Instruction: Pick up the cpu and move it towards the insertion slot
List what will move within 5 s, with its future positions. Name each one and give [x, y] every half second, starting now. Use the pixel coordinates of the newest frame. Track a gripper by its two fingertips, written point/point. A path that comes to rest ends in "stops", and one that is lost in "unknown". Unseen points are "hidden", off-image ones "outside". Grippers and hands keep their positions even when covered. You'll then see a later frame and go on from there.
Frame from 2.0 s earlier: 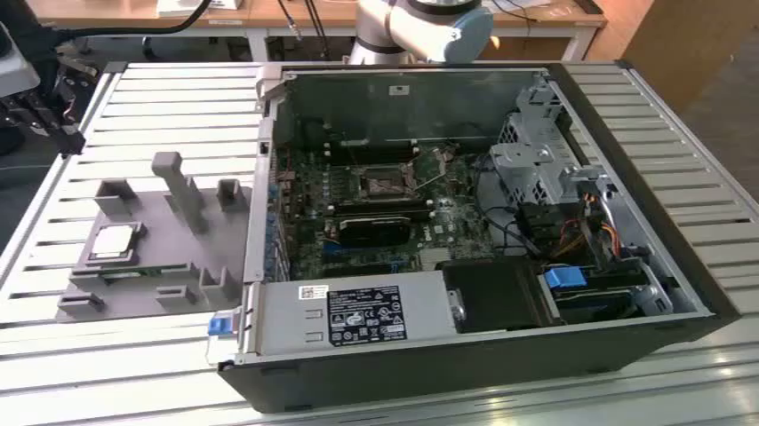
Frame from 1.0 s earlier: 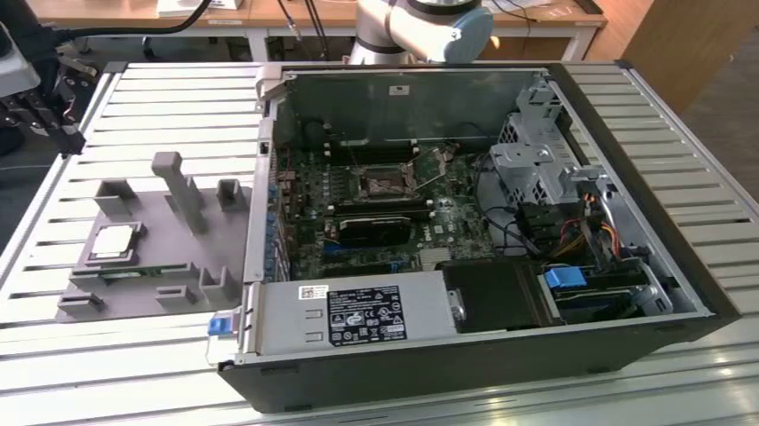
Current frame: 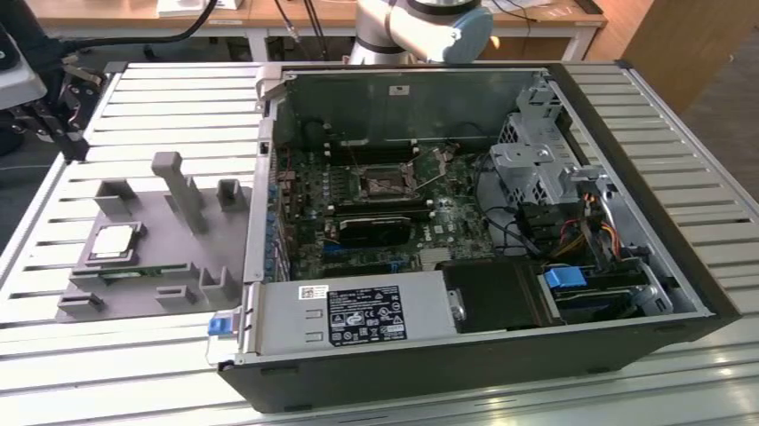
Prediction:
gripper: [86, 158]/[86, 158] [88, 162]/[88, 162] [89, 165]/[88, 165] [90, 170]/[89, 170] [92, 175]/[92, 175] [92, 181]/[92, 181] [91, 187]/[91, 187] [91, 192]/[91, 192] [92, 197]/[92, 197] [93, 201]/[93, 201] [96, 206]/[96, 206]

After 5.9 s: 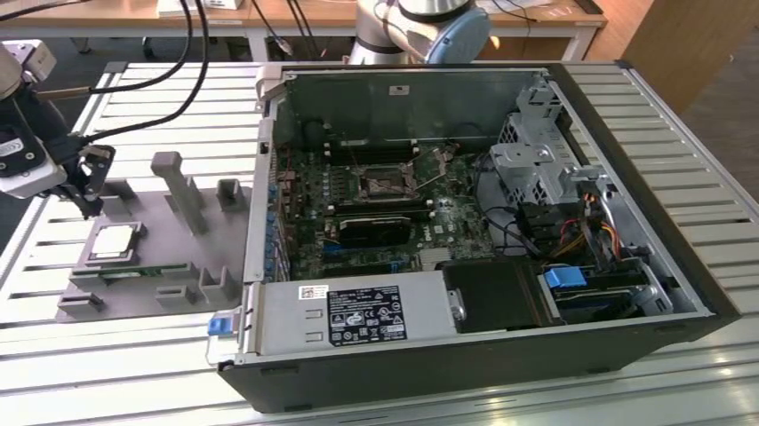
gripper: [101, 214]/[100, 214] [103, 218]/[103, 218] [105, 223]/[104, 223] [107, 227]/[107, 227] [108, 233]/[108, 233] [110, 238]/[110, 238] [113, 242]/[113, 242] [115, 244]/[115, 244] [115, 244]/[115, 244] [119, 244]/[111, 245] [128, 243]/[101, 245]

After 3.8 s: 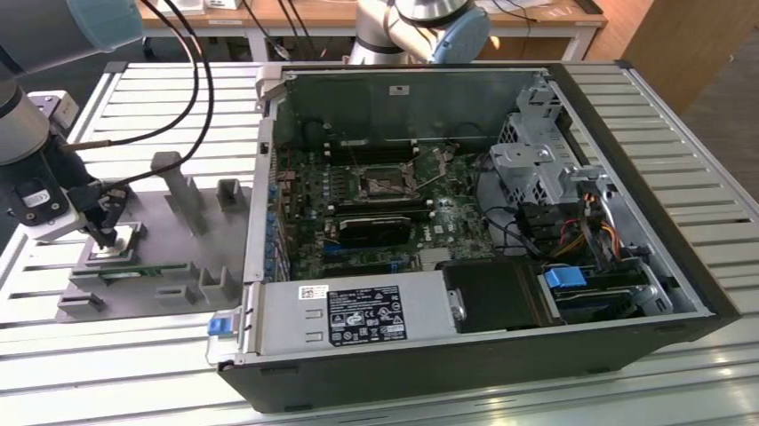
gripper: [115, 244]/[115, 244] [116, 244]/[113, 244] [125, 243]/[105, 245] [132, 242]/[96, 245] [137, 240]/[90, 244] [138, 242]/[91, 247] [140, 243]/[94, 248] [141, 245]/[95, 249] [142, 245]/[95, 249] [137, 246]/[102, 250] [137, 246]/[103, 250]

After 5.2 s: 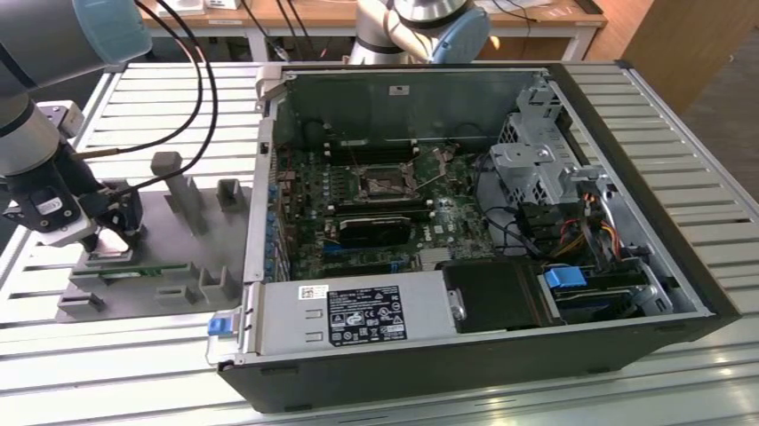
silver CPU chip: [111, 241] [110, 240] [108, 238] [105, 234] [102, 231] [97, 226] [94, 222] [90, 217] [85, 211] [81, 206] [77, 201]
gripper: [137, 246]/[103, 250] [136, 245]/[102, 249] [133, 242]/[99, 246] [131, 238]/[96, 242] [128, 235]/[93, 238] [125, 230]/[89, 234] [122, 226]/[85, 229] [118, 221]/[81, 224] [115, 215]/[77, 219] [111, 210]/[73, 214] [108, 205]/[69, 209]

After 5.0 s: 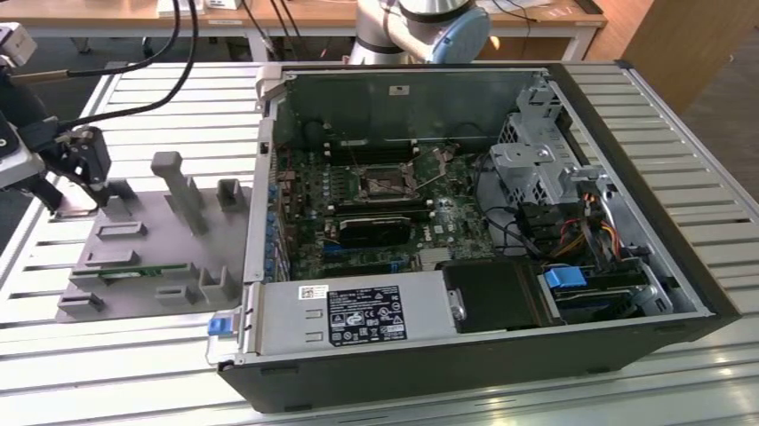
silver CPU chip: [77, 201] [73, 196] [69, 190] [64, 183] [59, 177] [54, 171] [50, 165] [43, 156] [37, 147] [31, 139] [26, 133]
gripper: [108, 205]/[69, 209] [104, 199]/[64, 203] [100, 193]/[60, 197] [96, 187]/[55, 191] [92, 180]/[51, 185] [88, 174]/[46, 179] [83, 167]/[40, 172] [78, 159]/[34, 164] [73, 151]/[28, 156] [68, 144]/[23, 149] [63, 136]/[17, 142]

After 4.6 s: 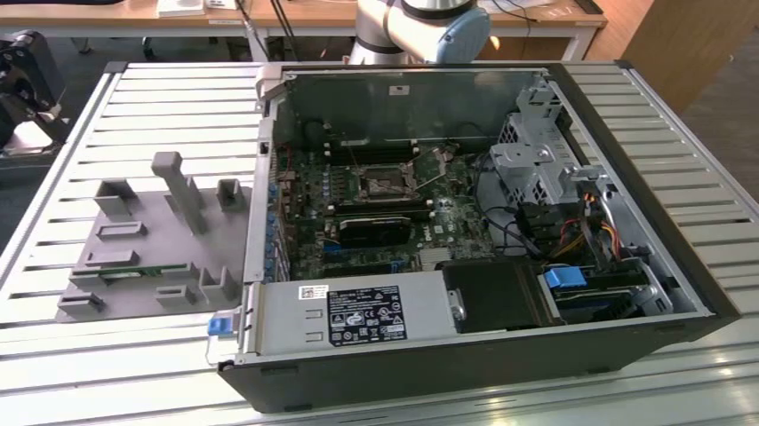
silver CPU chip: [30, 137] [25, 132] [20, 127] [15, 122] [10, 117] [17, 116] [27, 115] [37, 115] [52, 114] [68, 114] [84, 114]
gripper: [67, 142]/[22, 148] [63, 135]/[16, 141] [60, 131]/[13, 137] [55, 123]/[7, 129] [52, 119]/[4, 125] [53, 119]/[5, 125] [62, 119]/[15, 125] [75, 118]/[27, 124] [90, 118]/[43, 124] [105, 117]/[58, 123] [121, 117]/[74, 123]

